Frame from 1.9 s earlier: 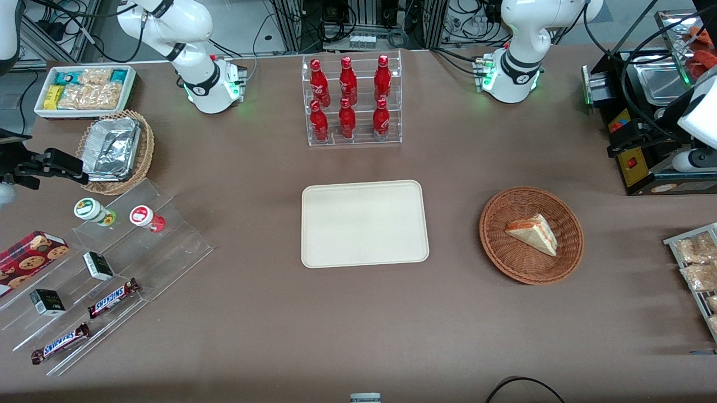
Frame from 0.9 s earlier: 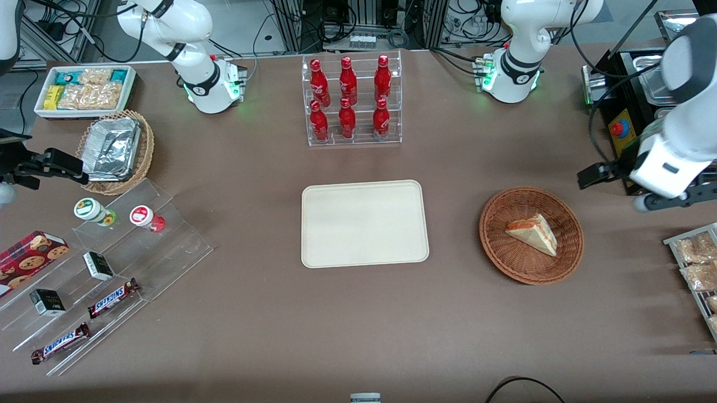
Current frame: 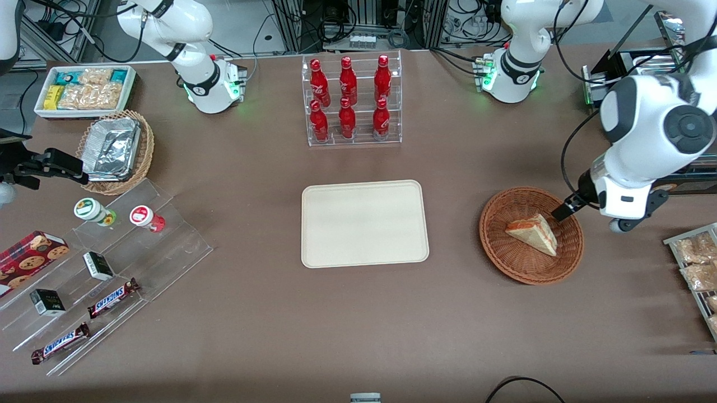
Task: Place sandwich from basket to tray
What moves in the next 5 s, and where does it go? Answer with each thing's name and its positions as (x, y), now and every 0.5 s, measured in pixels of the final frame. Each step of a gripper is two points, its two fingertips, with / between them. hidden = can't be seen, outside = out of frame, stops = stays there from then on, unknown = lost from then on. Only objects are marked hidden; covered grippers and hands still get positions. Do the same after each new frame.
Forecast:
triangular sandwich: (534, 234) (534, 234) (534, 234) (534, 234) (534, 234) (534, 235) (545, 226) (501, 224) (439, 226) (396, 225) (369, 223)
gripper: (555, 216)/(581, 195) (543, 229)/(563, 207) (537, 236)/(555, 214) (534, 239)/(552, 217) (523, 240)/(540, 220) (527, 234)/(533, 226) (543, 218)/(547, 214) (500, 212)/(505, 209) (429, 207)/(435, 205) (378, 207)/(384, 207) (365, 205)/(371, 205)

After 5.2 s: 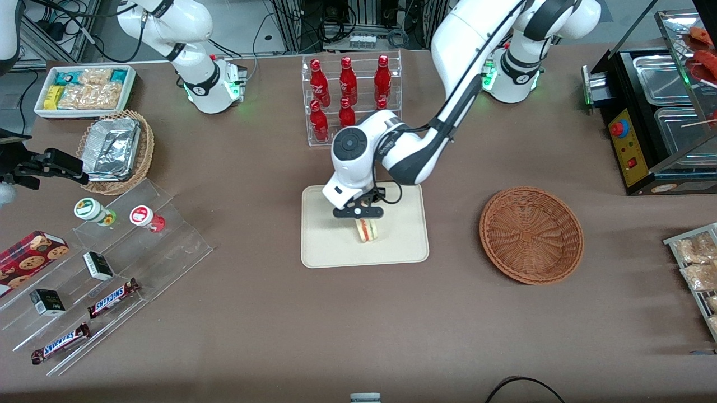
gripper: (361, 205)/(366, 205) (357, 207)/(362, 207) (350, 209)/(366, 210) (346, 202)/(378, 201) (376, 200)/(411, 192) (442, 202)/(478, 186) (513, 191)/(551, 174) (597, 156)/(639, 143) (618, 134)/(663, 127) (603, 148)/(648, 142) (607, 155)/(655, 152)

